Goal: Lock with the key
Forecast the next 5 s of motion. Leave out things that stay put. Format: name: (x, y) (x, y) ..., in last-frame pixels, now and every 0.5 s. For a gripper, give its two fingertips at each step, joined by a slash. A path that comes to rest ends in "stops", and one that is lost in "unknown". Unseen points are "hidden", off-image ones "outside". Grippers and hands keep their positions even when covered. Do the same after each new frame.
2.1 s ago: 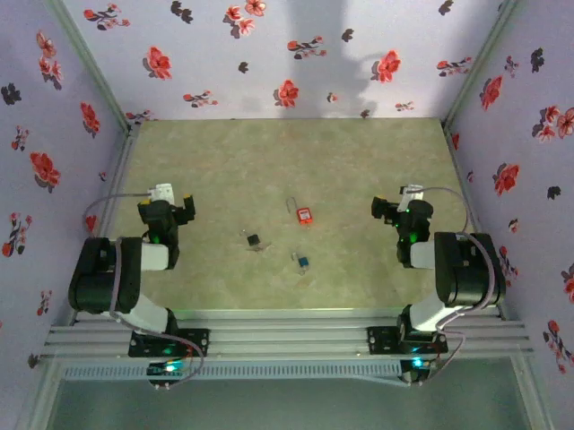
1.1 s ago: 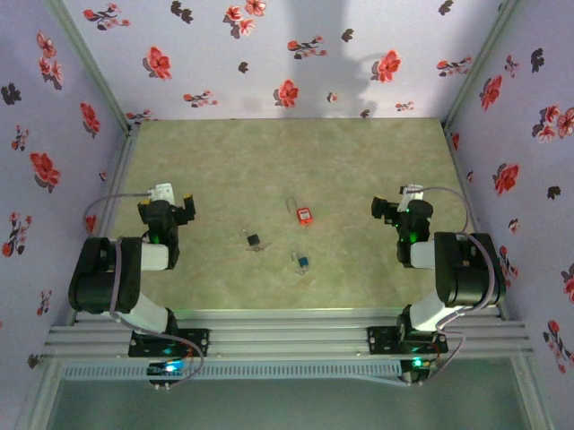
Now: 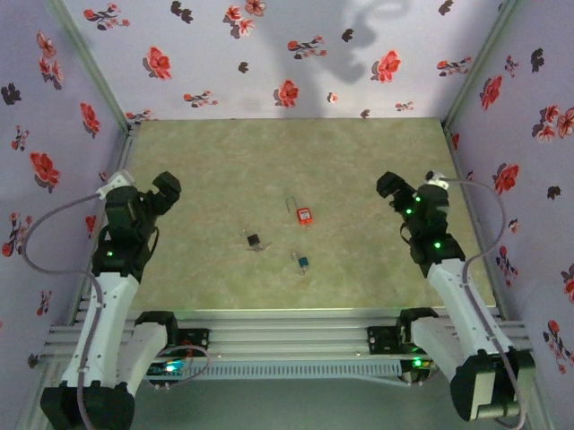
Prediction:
robot's left gripper: (144, 198)/(167, 176) (176, 238)/(201, 218) (188, 251)/(219, 236) (192, 255)/(223, 240) stops
robot's right gripper: (388, 176)/(411, 194) (351, 207)/(384, 213) (317, 228)/(349, 225) (300, 226)/(326, 220) (295, 224)/(316, 218) (298, 224)/(315, 218) (299, 223)/(312, 219) (299, 223)/(312, 219) (299, 221)/(312, 217) (300, 220)/(311, 217) (302, 216)/(312, 213)

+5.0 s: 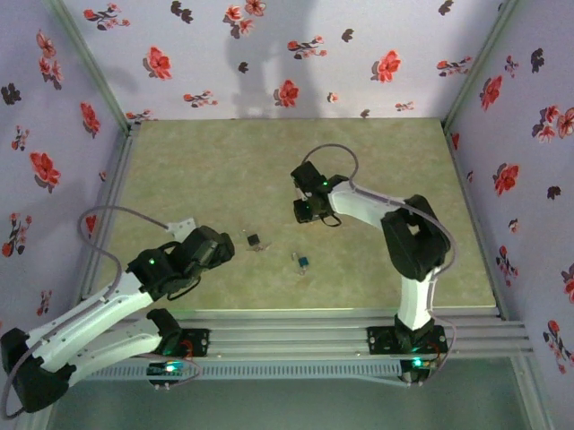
red padlock: hidden (288, 220) (281, 240) (275, 248) (274, 250) (273, 251) (273, 252) (273, 252) (274, 252) stops
robot's left gripper: (192, 255)/(224, 242) (210, 251)/(241, 238) (228, 248)/(255, 232) (240, 242)/(265, 225) (248, 241)/(266, 229) (257, 238)/(269, 230) (260, 237)/(267, 232) (261, 236)/(265, 233) (263, 235)/(264, 234) (265, 236)/(266, 235) (275, 237)/(277, 237)
robot's right gripper: (302, 215)/(312, 212) (290, 235)/(299, 231) (284, 255)/(291, 251) (279, 262)/(286, 257) (278, 263)/(285, 258) (277, 265)/(283, 260) (277, 267)/(284, 261) (277, 267)/(283, 261) (277, 269)/(283, 262) (279, 267)/(285, 260) (281, 265)/(287, 256)

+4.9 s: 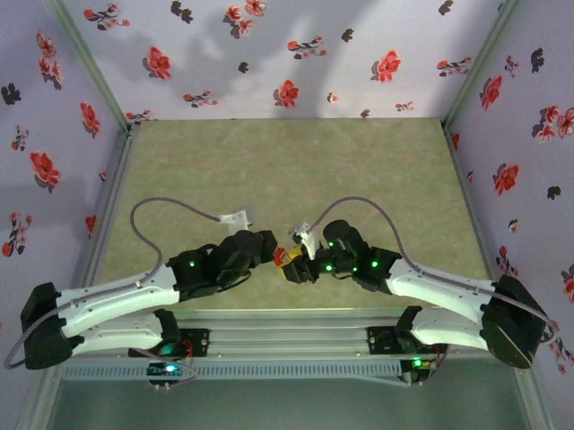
red padlock: (277, 252) (279, 252) (283, 249) (287, 246) (291, 244) (290, 244) (290, 244) (289, 245) (289, 246) hidden hidden
robot's left gripper: (272, 235)/(274, 235) (276, 238)/(278, 238) (283, 240)/(284, 240) (281, 242)/(283, 242) (272, 253)/(288, 254) (263, 251)/(287, 249) (265, 253)/(290, 249) (272, 254)/(294, 249) (279, 253)/(296, 249) (283, 252)/(294, 249) (285, 252)/(292, 250)
robot's right gripper: (280, 266)/(286, 258) (282, 264)/(287, 255) (287, 266)/(293, 257) (287, 267)/(292, 258) (290, 258)/(296, 250) (289, 258)/(295, 250) (288, 259)/(295, 251) (288, 261)/(294, 252) stops

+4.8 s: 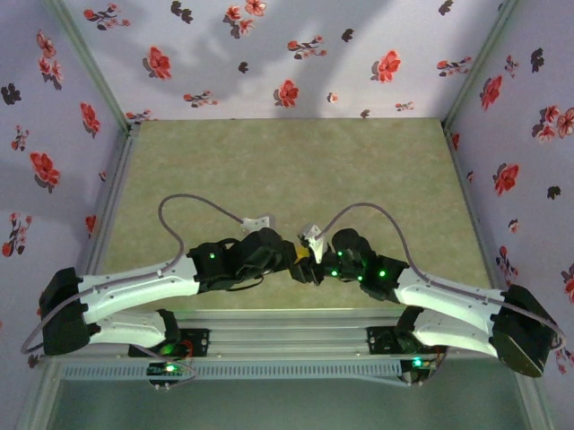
red padlock: hidden hidden hidden hidden (269, 249) (267, 243) (271, 236) (275, 233) stops
small key: hidden hidden hidden hidden (282, 259) (282, 252) (289, 242) (293, 239) stops
robot's left gripper: (284, 252)/(293, 250) (285, 252)/(292, 250) (285, 252)/(292, 249) (278, 249)/(285, 247) (263, 248)/(269, 245) (267, 241)/(271, 238) (271, 234)/(274, 231) (276, 234)/(278, 231) stops
robot's right gripper: (286, 264)/(292, 256) (286, 265)/(292, 256) (286, 264)/(292, 256) (284, 270)/(293, 254) (285, 264)/(302, 239) (293, 225)/(322, 225) (302, 225)/(320, 240) (304, 226)/(313, 239) (300, 228)/(306, 238) (299, 229)/(304, 239) (297, 233)/(300, 240)

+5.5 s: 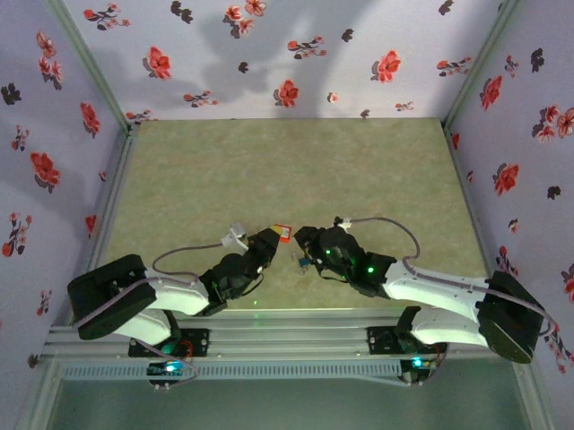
red padlock: (276, 232) (278, 232) (279, 233) (282, 232) (283, 233) (283, 232) (284, 232) (287, 233) (289, 235) (292, 237) (293, 239)
small key: (295, 236) (296, 236) (298, 236) (300, 234) (301, 235) (302, 234) (303, 233) (305, 235) (308, 238) (310, 240) (312, 242)
robot's left gripper: (279, 232)/(280, 228) (279, 232)/(280, 229) (282, 233)/(282, 229) (285, 232)/(284, 228) (286, 233)/(286, 228) (287, 232)/(286, 227) (287, 232)/(286, 227) (290, 233)/(289, 229) (292, 236)/(291, 231) stops
robot's right gripper: (296, 233)/(299, 239) (295, 233)/(297, 236) (299, 231)/(301, 234) (300, 228)/(301, 231) (301, 230)/(302, 231) (301, 228)/(301, 229) (303, 228)/(303, 228) (306, 230)/(306, 230) (309, 233)/(309, 233) (311, 234)/(311, 234) (313, 237)/(313, 237)

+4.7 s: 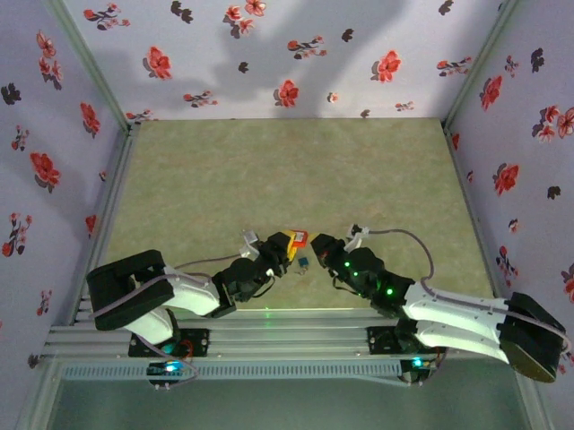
red padlock: (292, 237) (294, 240) (295, 241) (293, 242) (288, 241) (276, 239) (272, 236) (269, 220) (287, 214) (316, 205) (326, 204)
small key: (311, 241) (312, 243) (314, 245) (314, 245) (315, 244) (322, 239) (339, 234) (347, 224) (353, 230) (357, 241) (358, 251)
robot's left gripper: (295, 238)/(294, 233) (296, 239)/(295, 234) (297, 241)/(295, 236) (296, 242)/(295, 237) (292, 242)/(291, 237) (280, 239)/(279, 234) (273, 236)/(273, 231) (267, 218)/(271, 214) (287, 212)/(293, 210) (315, 205)/(321, 204) (326, 205)/(332, 204)
robot's right gripper: (312, 236)/(312, 236) (314, 237)/(314, 237) (315, 240)/(315, 240) (317, 241)/(317, 241) (320, 241)/(320, 241) (328, 237)/(328, 237) (346, 230)/(346, 230) (353, 218)/(353, 218) (359, 221)/(359, 221) (362, 234)/(362, 234) (363, 242)/(363, 242)

